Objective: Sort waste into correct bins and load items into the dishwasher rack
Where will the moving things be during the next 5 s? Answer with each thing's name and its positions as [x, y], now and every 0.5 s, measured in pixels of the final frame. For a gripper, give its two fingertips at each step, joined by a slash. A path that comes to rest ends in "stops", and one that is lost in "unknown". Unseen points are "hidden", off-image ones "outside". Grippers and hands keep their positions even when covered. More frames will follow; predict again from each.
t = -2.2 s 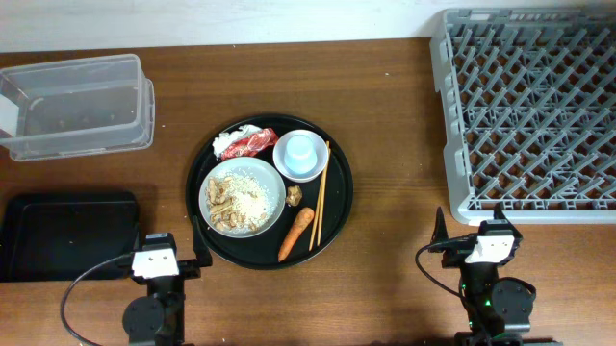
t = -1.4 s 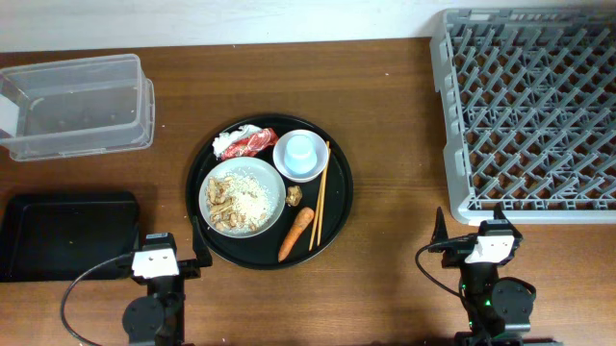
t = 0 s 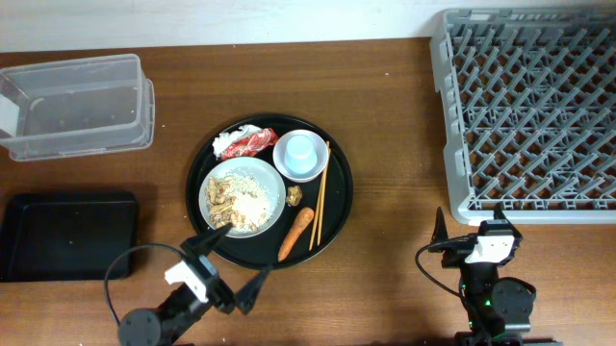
robot's left gripper: [231, 224]/[268, 261] [239, 227]/[270, 266] [203, 195]/[246, 204] [223, 199]/[273, 205] [247, 204]/[281, 209] [265, 206]/[288, 212] [269, 206]/[287, 211] [275, 209]/[290, 214] [279, 210]/[281, 211] [279, 209]/[279, 209] [273, 206]/[273, 206]

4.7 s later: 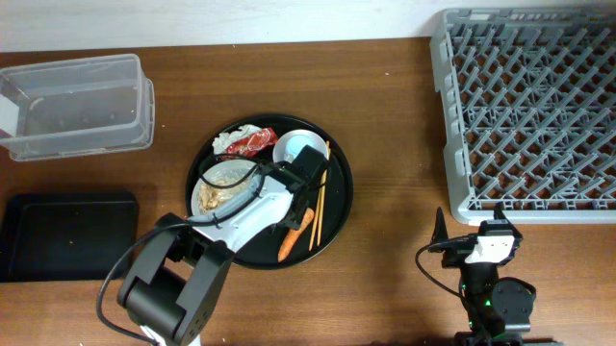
pale grey plate: [234, 198] [230, 189] [180, 182] [133, 180] [98, 197] [71, 209] [63, 207] [61, 206] [62, 205] [67, 204] [86, 202]
rice and food scraps: [230, 202] [225, 195] [175, 188] [130, 186] [105, 210] [78, 237] [76, 241] stops
robot's left gripper: [274, 212]/[274, 212] [273, 202]/[273, 202] [243, 179]/[243, 179] [181, 169]/[181, 169] [137, 165]/[137, 165] [94, 171]/[94, 171] [72, 168]/[72, 168] [38, 172]/[38, 172] [37, 174]/[37, 174] [41, 184]/[41, 184] [70, 172]/[70, 172]

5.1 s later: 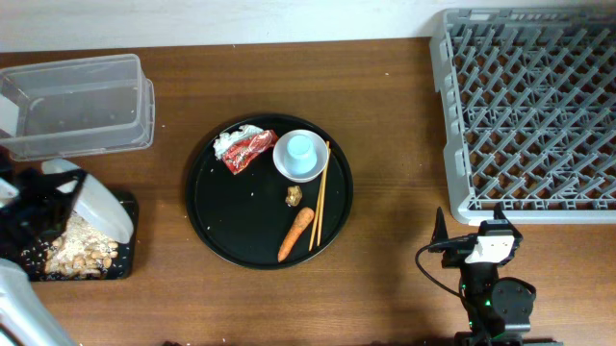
pale grey plate: [90, 202] [159, 200] [209, 200] [220, 191] [222, 188] [227, 191] [235, 196] stops
robot's left gripper: [86, 174]/[86, 174] [201, 182]/[201, 182] [256, 187]/[256, 187] [263, 185]/[263, 185] [259, 186]/[266, 186] [256, 186]/[267, 186] [248, 173]/[274, 173] [239, 174]/[286, 172] [249, 168]/[294, 170] [141, 173]/[187, 153] [119, 180]/[165, 156]
robot's right gripper: [440, 209]/[492, 207] [440, 209]/[492, 207] [440, 209]/[492, 207] [440, 209]/[492, 207] [440, 209]/[492, 207] [440, 209]/[492, 207] [440, 209]/[492, 207] [440, 209]/[492, 207] [440, 209]/[492, 207] [440, 209]/[492, 207] [429, 209]/[481, 200]

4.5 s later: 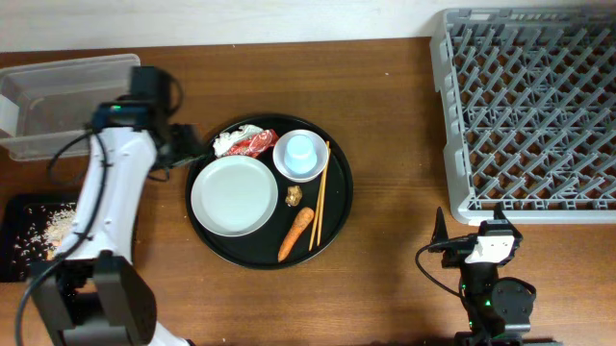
robot's left gripper: [141, 173]/[187, 153] [119, 180]/[165, 156] stops
robot's right gripper: [440, 209]/[492, 207] [429, 209]/[481, 200] [374, 331]/[385, 272] [410, 259]/[441, 210] [399, 124]/[430, 102] [270, 146]/[301, 140] [281, 133]/[327, 130] [279, 145]/[323, 140] [283, 150]/[322, 146] [283, 155]/[319, 150] [291, 148]/[319, 145]

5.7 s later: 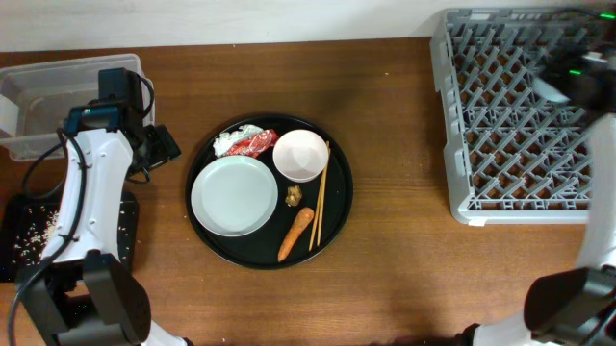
light blue cup: [552, 86] [604, 153] [602, 155] stops
robot's right gripper: [557, 63]/[587, 83] [612, 121]/outside [591, 105]/outside [341, 66]/[385, 64] [264, 147]/[302, 136] [269, 155]/[294, 148] [271, 155]/[292, 150] [266, 159]/[286, 153] [268, 158]/[288, 153] [277, 159]/[283, 157] [284, 121]/[285, 121]

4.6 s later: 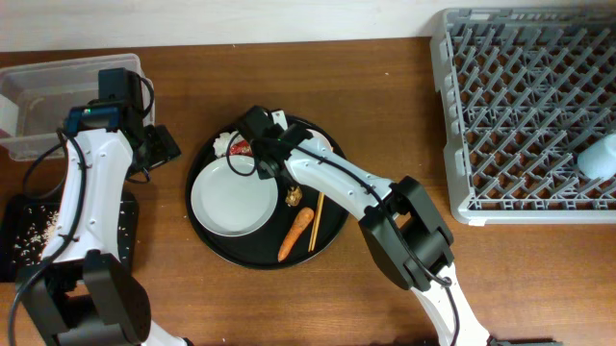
pale pink bowl: [306, 154] hidden [547, 70] [518, 79] [520, 79] [520, 77] [535, 101] [538, 119] [540, 123] stops
robot's right gripper: [278, 158]/[282, 158] [304, 98]/[304, 98] [515, 48]/[515, 48] [516, 63]/[516, 63] [522, 65]/[522, 65] [529, 60]/[529, 60] [554, 83]/[554, 83] [581, 86]/[587, 125] [589, 29]/[611, 74] [363, 50]/[417, 58] [435, 38]/[495, 48]

